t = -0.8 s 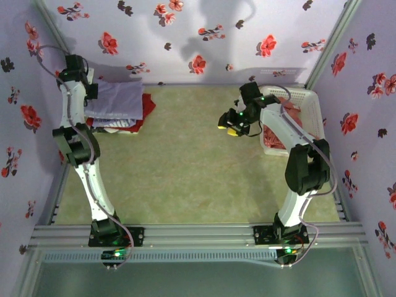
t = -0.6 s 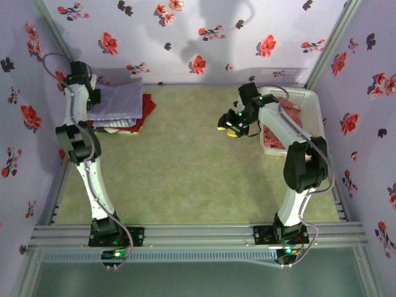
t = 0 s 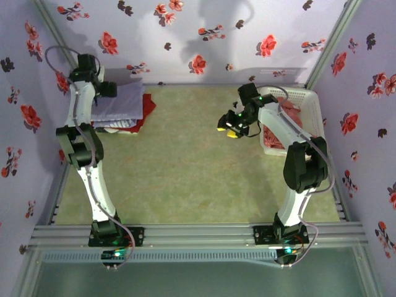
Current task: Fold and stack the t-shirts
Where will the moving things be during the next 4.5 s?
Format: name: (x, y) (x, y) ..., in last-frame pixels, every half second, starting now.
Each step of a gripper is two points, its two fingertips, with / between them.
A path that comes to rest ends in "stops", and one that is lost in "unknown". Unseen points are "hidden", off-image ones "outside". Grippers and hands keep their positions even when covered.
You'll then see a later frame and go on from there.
robot's left gripper: (92, 93)/(112, 93) (105, 99)/(125, 98) (109, 91)/(130, 92) (115, 115)/(137, 115) (111, 134)/(133, 133) (110, 146)/(132, 145) (109, 142)/(131, 141) (109, 142)/(131, 140) (105, 136)/(127, 133) (104, 139)/(126, 136)
robot's right gripper: (219, 130)/(227, 134) (220, 129)/(228, 134) (219, 127)/(229, 132) (230, 109)/(250, 116) (258, 128)/(282, 131) (267, 132)/(289, 137) (273, 130)/(296, 136) (273, 133)/(295, 140) (273, 125)/(294, 130) (273, 125)/(294, 130)

